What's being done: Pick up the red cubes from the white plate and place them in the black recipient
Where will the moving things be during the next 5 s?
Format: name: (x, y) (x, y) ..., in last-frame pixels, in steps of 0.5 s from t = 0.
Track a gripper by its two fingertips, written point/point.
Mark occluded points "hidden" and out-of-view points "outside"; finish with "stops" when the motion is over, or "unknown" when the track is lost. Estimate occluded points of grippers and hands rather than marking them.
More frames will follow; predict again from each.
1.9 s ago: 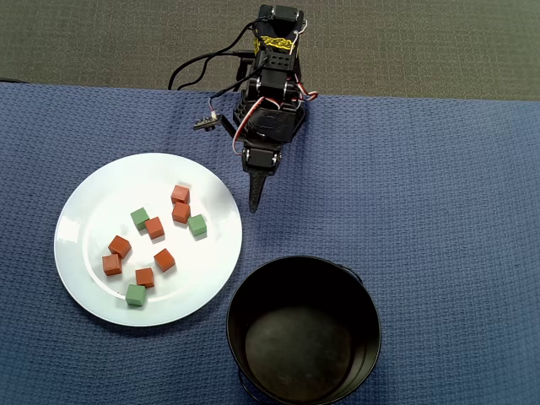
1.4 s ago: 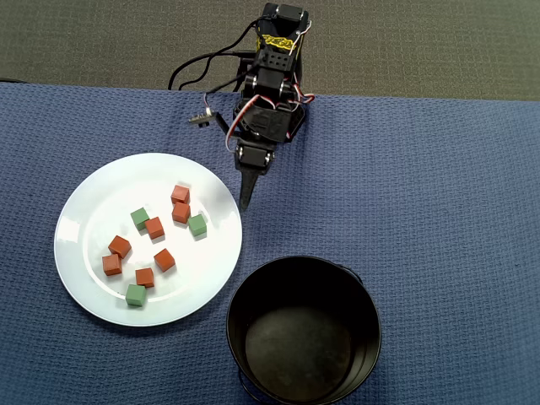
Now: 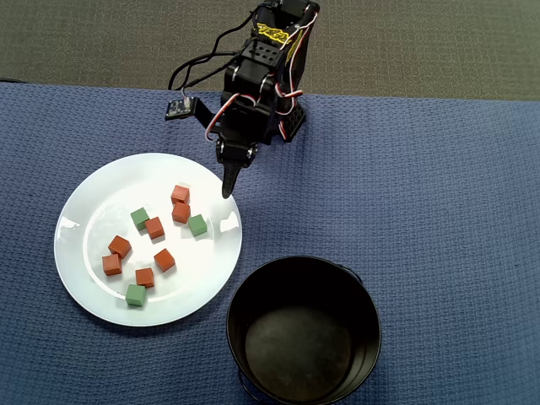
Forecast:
red cube: (181, 195) (181, 195) (180, 195) (179, 195) (180, 194) (178, 193) (208, 226) (263, 285) (291, 324) (295, 322) (295, 322)
gripper: (227, 184)/(226, 191) (197, 181)/(194, 189) (189, 187)/(186, 195) (185, 194)/(183, 204) (181, 191)/(178, 201) (174, 191)/(173, 193) (200, 200)/(199, 202) (263, 275)/(263, 278) (228, 248)/(228, 266) (152, 207)/(151, 219) (161, 211)/(164, 227)

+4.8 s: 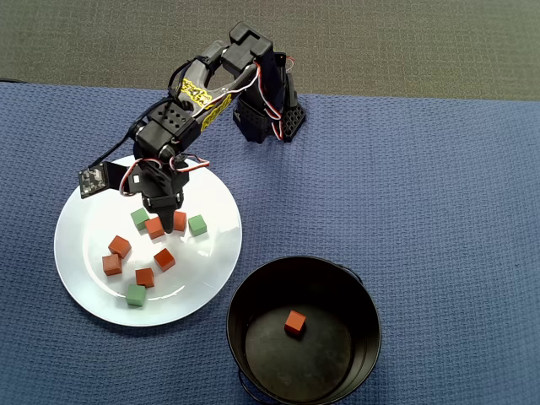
red cube: (295, 322) (295, 322) (295, 322) (295, 322) (295, 322) (295, 322) (302, 315) stops
red cube: (178, 220) (178, 220) (178, 220) (178, 219) (165, 223) (257, 289) (292, 370) (294, 386) stops
gripper: (164, 209)/(166, 224) (160, 210)/(160, 226) (171, 212)/(171, 228) (178, 211)/(178, 217) (166, 218)/(166, 220) (253, 278)/(253, 280) (244, 269)/(251, 290) (133, 221)/(126, 242) (153, 225)/(147, 247) (160, 225)/(155, 245) (157, 222)/(154, 236)

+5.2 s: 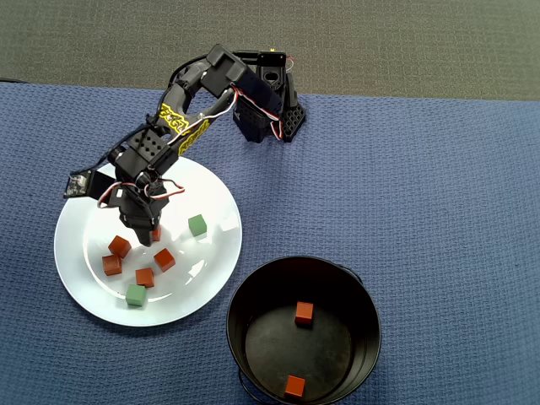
red cube: (152, 231) (147, 227) (226, 266) (308, 319) (341, 353) stops
red cube: (165, 259) (165, 259) (165, 259) (165, 259) (165, 259) (165, 259) (165, 259) (163, 258) (158, 255) (204, 260) (253, 308)
gripper: (153, 223)/(150, 237) (144, 224)/(144, 227) (205, 251)/(206, 253) (300, 294)/(314, 313) (210, 259)/(215, 284) (173, 229)/(185, 248) (158, 235)/(170, 253) (153, 248)/(159, 261) (156, 249)/(157, 251) (181, 255)/(181, 257) (305, 272)/(308, 275)

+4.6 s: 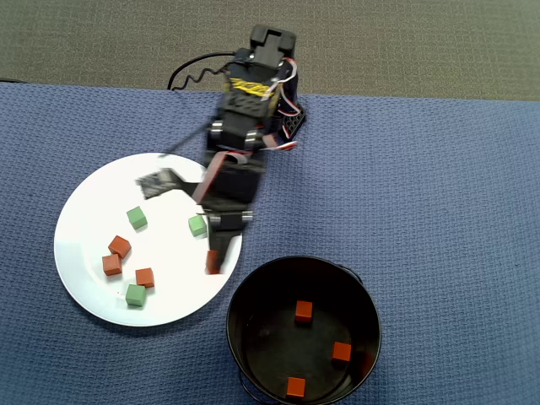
red cube: (304, 312) (298, 307) (292, 301) stops
red cube: (295, 387) (290, 385) (284, 382) stops
red cube: (216, 262) (262, 319) (309, 377) stops
red cube: (145, 278) (145, 278) (145, 278) (145, 278) (145, 278) (145, 278) (144, 278) (142, 270) (181, 262) (265, 309) (310, 347)
gripper: (205, 259)/(206, 261) (303, 276)/(314, 288) (168, 246)/(167, 259) (146, 254)/(143, 266) (153, 263)/(150, 276) (157, 270)/(155, 283) (151, 267)/(149, 278) (147, 265)/(147, 268) (166, 259)/(165, 261) (289, 285)/(290, 287) (245, 281)/(250, 301)

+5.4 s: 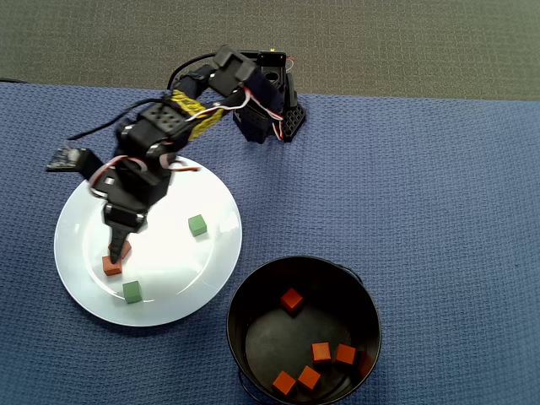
red cube: (120, 247) (120, 247) (120, 247) (120, 247) (121, 245) (122, 241) (189, 260) (264, 291) (292, 344) stops
gripper: (125, 240)/(118, 255) (123, 236)/(117, 253) (131, 240)/(125, 256) (132, 244)/(127, 259) (127, 237)/(122, 250) (127, 237)/(126, 240) (158, 255)/(157, 257) (272, 284)/(273, 287) (216, 264)/(217, 283) (116, 221)/(111, 237) (104, 233)/(107, 250)

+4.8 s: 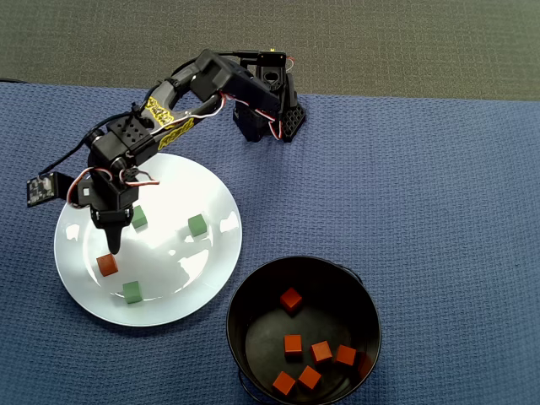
red cube: (345, 355) (345, 355) (345, 355) (345, 355) (345, 355) (335, 364) (327, 371) stops
red cube: (321, 352) (321, 352) (321, 352) (321, 352) (321, 352) (313, 355) (307, 357) stops
red cube: (293, 345) (293, 345) (293, 345) (293, 345) (293, 345) (285, 343) (278, 342) stops
red cube: (107, 265) (107, 265) (107, 265) (103, 262) (92, 226) (213, 280) (310, 322) (308, 322) stops
gripper: (109, 228)/(111, 245) (100, 243)/(102, 259) (103, 255)/(104, 269) (102, 257)/(102, 260) (96, 225)/(95, 227) (275, 288)/(275, 290) (267, 264)/(267, 281) (195, 227)/(188, 242) (209, 206)/(203, 220) (236, 191)/(234, 202) (258, 180)/(259, 192)

